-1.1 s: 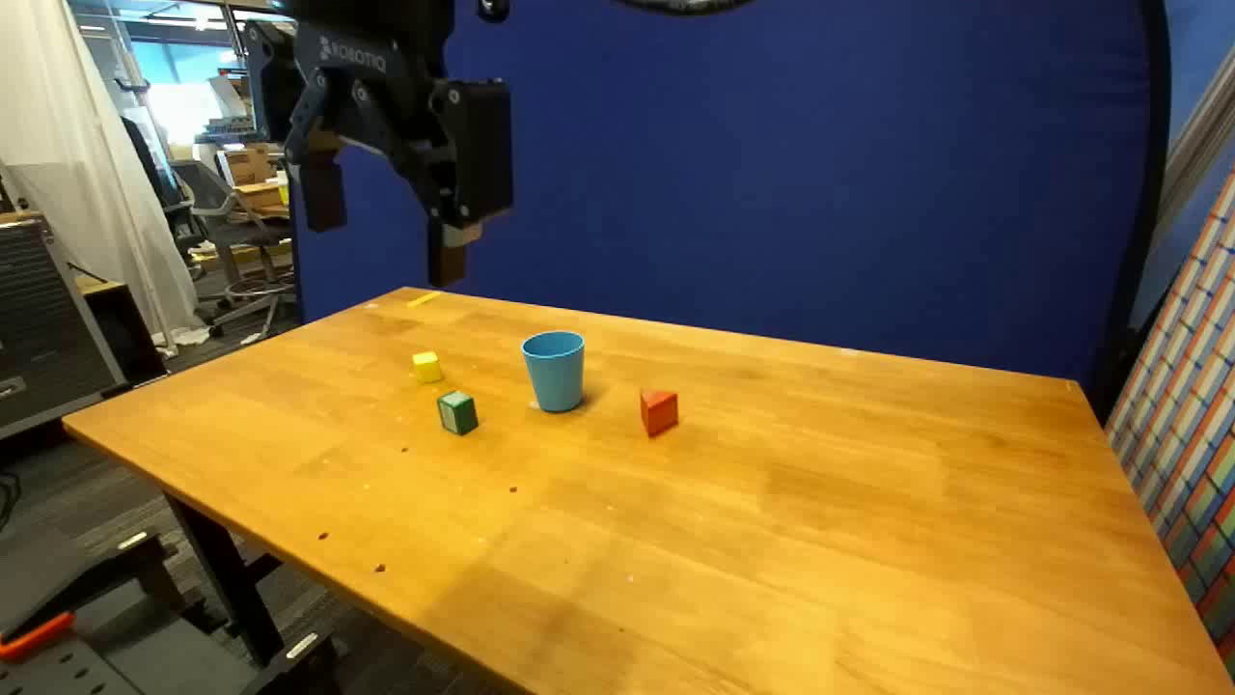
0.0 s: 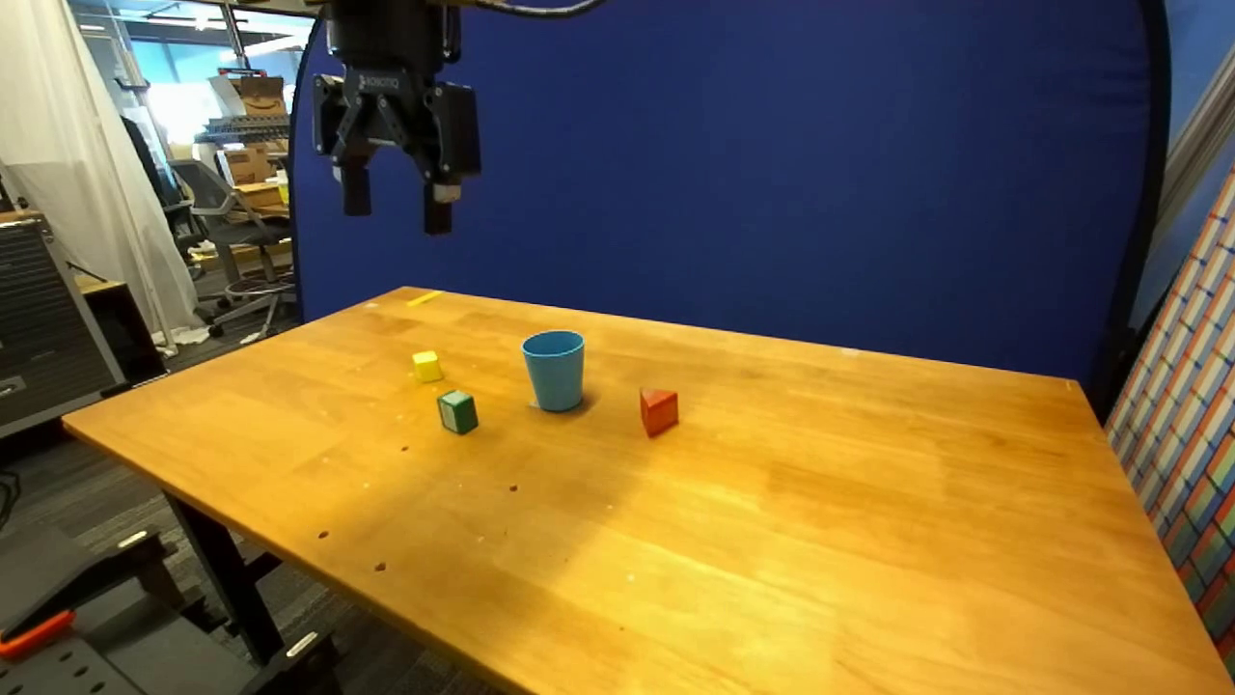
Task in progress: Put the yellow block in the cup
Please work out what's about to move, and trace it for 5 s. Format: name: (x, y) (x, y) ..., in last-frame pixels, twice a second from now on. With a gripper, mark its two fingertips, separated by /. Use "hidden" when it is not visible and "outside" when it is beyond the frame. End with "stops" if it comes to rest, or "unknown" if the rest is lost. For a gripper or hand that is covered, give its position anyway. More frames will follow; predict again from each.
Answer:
yellow block: (426, 367) (426, 367) (426, 367) (429, 364) (434, 360) (439, 356) (509, 290) (552, 276) hidden hidden hidden
gripper: (438, 235)/(362, 219) (449, 272)/(383, 267) (479, 316)/(423, 308) (463, 361)/(414, 347) (440, 379)/(403, 367) (441, 373)/(422, 367) (527, 302)/(510, 297) (568, 291)/(555, 285) (563, 324)/(554, 314) (556, 326)/(544, 311) (558, 292)/(537, 274)

